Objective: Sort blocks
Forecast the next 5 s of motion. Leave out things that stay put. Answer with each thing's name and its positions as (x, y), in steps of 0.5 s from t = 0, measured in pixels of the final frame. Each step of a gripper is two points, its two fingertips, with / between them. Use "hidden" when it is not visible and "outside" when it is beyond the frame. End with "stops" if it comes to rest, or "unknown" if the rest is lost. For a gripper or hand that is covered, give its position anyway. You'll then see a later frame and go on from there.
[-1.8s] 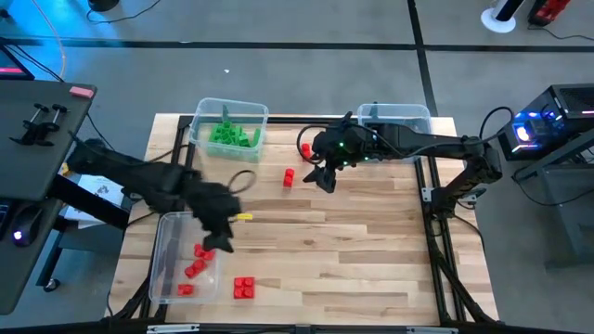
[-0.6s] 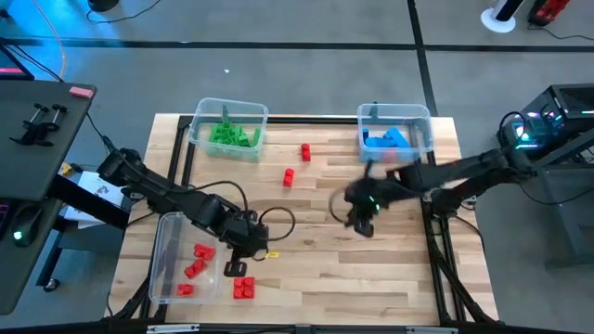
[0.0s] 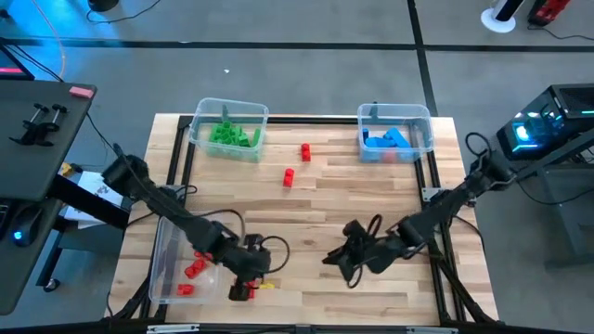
red block: (249, 288) (249, 288) hidden hidden hidden hidden hidden hidden hidden (210, 243) hidden
robot's left gripper: (263, 276)/(263, 276) (241, 281)/(241, 281) (250, 289)/(250, 289) (271, 254)/(271, 254) (277, 254)/(277, 254) (282, 248)/(274, 255) (281, 247)/(269, 255) (278, 245)/(271, 251) (258, 217)/(256, 223) (190, 244)/(191, 251) (187, 242)/(194, 265)
robot's right gripper: (328, 255)/(328, 255) (324, 274)/(324, 274) (330, 280)/(330, 280) (331, 282)/(331, 282) (322, 291)/(322, 291) (318, 280)/(318, 280) (315, 274)/(315, 274) (315, 276)/(315, 276) (316, 279)/(316, 279) stops

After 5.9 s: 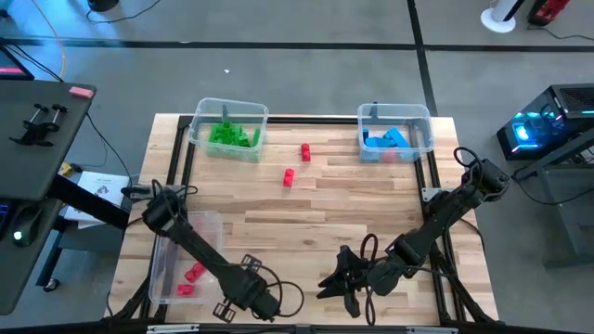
red block: hidden hidden hidden (277, 267) (283, 252) hidden hidden hidden (249, 230) (217, 239) (211, 243)
robot's left gripper: (235, 288)/(235, 288) (238, 290)/(238, 290) (239, 290)/(239, 290) (275, 258)/(275, 258) (287, 247)/(287, 247) (289, 250)/(278, 258) (291, 244)/(279, 254) (270, 237)/(267, 241) (258, 219)/(258, 224) (200, 245)/(200, 253) (221, 218)/(224, 237)
robot's right gripper: (318, 287)/(318, 287) (319, 286)/(319, 286) (319, 286)/(319, 286) (326, 295)/(326, 295) (343, 289)/(343, 289) (337, 271)/(337, 271) (332, 263)/(332, 263) (336, 274)/(336, 274) (337, 279)/(337, 279) (337, 277)/(337, 277) (311, 226)/(311, 226)

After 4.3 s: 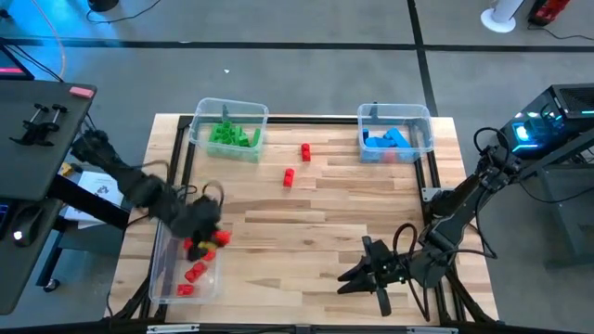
red block: (220, 238) (213, 241) (207, 245) (207, 245) (207, 245) (207, 245) (207, 245) (207, 245) (208, 242) (210, 237) (210, 237)
red block: (289, 177) (289, 177) (289, 177) (289, 177) (289, 177) (289, 177) (299, 168) (262, 194) (218, 240) (211, 273) (210, 277)
robot's left gripper: (225, 235)/(225, 241) (197, 240)/(198, 258) (260, 177)/(270, 192) (286, 165)/(301, 170) (285, 166)/(301, 170) (284, 178)/(299, 182) (292, 181)/(297, 183) (257, 185)/(260, 191) (200, 237)/(204, 244) (204, 217)/(213, 232) (301, 141)/(312, 148)
robot's right gripper: (338, 281)/(338, 281) (324, 251)/(324, 251) (302, 177)/(302, 177) (337, 111)/(337, 111) (342, 111)/(342, 111) stops

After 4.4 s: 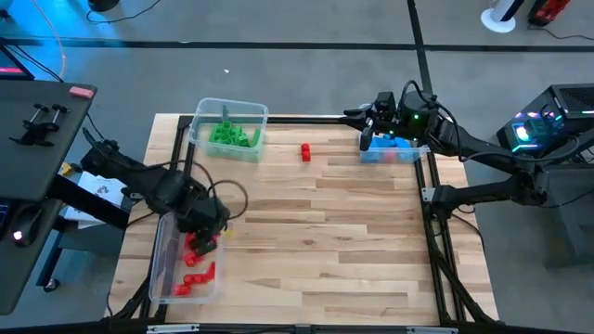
red block: (305, 152) (305, 152) (305, 152) (306, 151) (307, 147) (309, 143) (265, 182) (210, 231) (207, 246) (210, 260) (210, 260)
robot's left gripper: (193, 231)/(201, 245) (294, 141)/(305, 150) (302, 144)/(315, 149) (299, 147)/(313, 151) (299, 153)/(308, 157) (309, 152)/(312, 155) (245, 166)/(249, 170) (202, 228)/(204, 234) (184, 250)/(185, 258) (206, 243)/(206, 257) (272, 170)/(274, 180)
robot's right gripper: (343, 113)/(343, 113) (343, 113)/(343, 113) (342, 109)/(342, 109) (342, 111)/(342, 111) (343, 115)/(343, 115) (343, 115)/(343, 115) (338, 124)/(338, 124) (337, 158)/(337, 158) (334, 196)/(334, 196) (342, 221)/(342, 221) (347, 188)/(347, 188)

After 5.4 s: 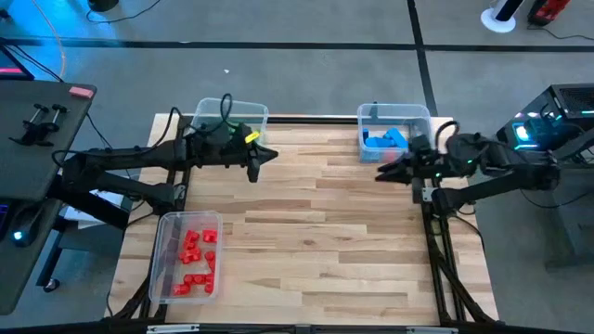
red block: (389, 156) (389, 156) (389, 156) (389, 156) (389, 156) (390, 156) (391, 156) (392, 156) hidden hidden (408, 154)
robot's left gripper: (278, 154)/(278, 155) (271, 128)/(272, 128) (265, 114)/(265, 115) stops
robot's right gripper: (375, 172)/(375, 172) (389, 127)/(389, 127) (397, 135)/(404, 134) (394, 140)/(405, 138) (392, 148)/(403, 145) (391, 153)/(401, 150) (388, 156)/(398, 153) (394, 155)/(394, 155) (398, 151)/(398, 151) (404, 145)/(405, 144) (401, 148)/(410, 143)

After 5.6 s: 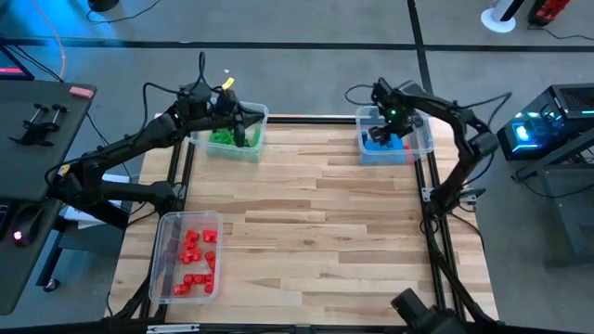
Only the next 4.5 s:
clear bin with blue blocks: (394, 135) (394, 135) (394, 135) (386, 141) (366, 167) (359, 197) (360, 199) (360, 199) (359, 199) (355, 200)
red block: (408, 154) (408, 154) (408, 154) (401, 156) (379, 168) (364, 187) (363, 187) stops
robot's left gripper: (264, 115)/(264, 116) (265, 111)/(265, 111) (265, 111)/(265, 111) (265, 111)/(265, 111) (266, 112)/(266, 112) (289, 158)/(289, 158) (318, 172)/(318, 172) (320, 162)/(320, 162) (316, 174)/(316, 174) (319, 181)/(319, 181)
robot's right gripper: (388, 143)/(398, 140) (399, 122)/(410, 122) (365, 104)/(374, 107) (351, 140)/(361, 138) (354, 209)/(361, 202) (368, 241)/(373, 229) (366, 197)/(378, 192) (382, 172)/(390, 173) (405, 175)/(405, 175) (387, 190)/(387, 190)

